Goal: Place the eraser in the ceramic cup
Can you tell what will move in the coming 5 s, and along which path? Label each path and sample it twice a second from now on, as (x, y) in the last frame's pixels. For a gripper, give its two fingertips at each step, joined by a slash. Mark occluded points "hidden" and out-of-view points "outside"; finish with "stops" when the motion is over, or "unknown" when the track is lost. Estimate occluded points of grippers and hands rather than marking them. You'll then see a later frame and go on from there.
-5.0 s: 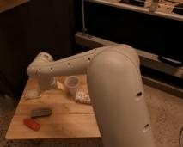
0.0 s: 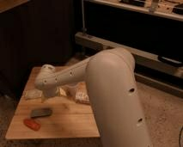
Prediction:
robot's right gripper: (62, 96)/(42, 102) (62, 97)/(43, 103) (63, 98)/(44, 103) (64, 98)/(45, 103) (65, 98)/(46, 103) (66, 99)/(47, 103) (61, 98)/(42, 105) (56, 98)/(38, 107) (49, 97)/(33, 111) (48, 98)/(35, 113) (47, 100)/(36, 115)

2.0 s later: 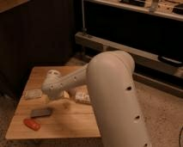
dark gray eraser: (41, 113) (41, 113) (41, 113) (41, 113) (41, 113) (41, 113) (41, 113) (42, 110) (42, 108) (42, 106) (43, 104)
robot's right gripper: (65, 98)/(46, 103) (66, 99)/(47, 103) (61, 98)/(42, 105) (56, 98)/(38, 107) (49, 97)/(33, 111) (48, 98)/(35, 113) (47, 100)/(36, 115) (47, 101)/(37, 117) (46, 103)/(37, 116) (43, 108)/(41, 111) (43, 107)/(42, 109)

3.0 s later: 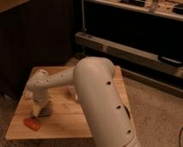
dark gray eraser: (41, 113) (42, 110) (42, 108) (42, 106) (43, 104) (43, 102) (43, 99) (44, 97) (44, 95) (45, 93) (45, 90)
robot's right gripper: (47, 100)/(36, 115) (47, 101)/(37, 117) (46, 103)/(37, 116) (43, 108)/(41, 111) (43, 107)/(42, 109) (43, 105)/(42, 107) (44, 103)/(42, 105) (44, 102)/(43, 104) (46, 98)/(41, 103) (46, 94)/(41, 100) (44, 92)/(42, 95)

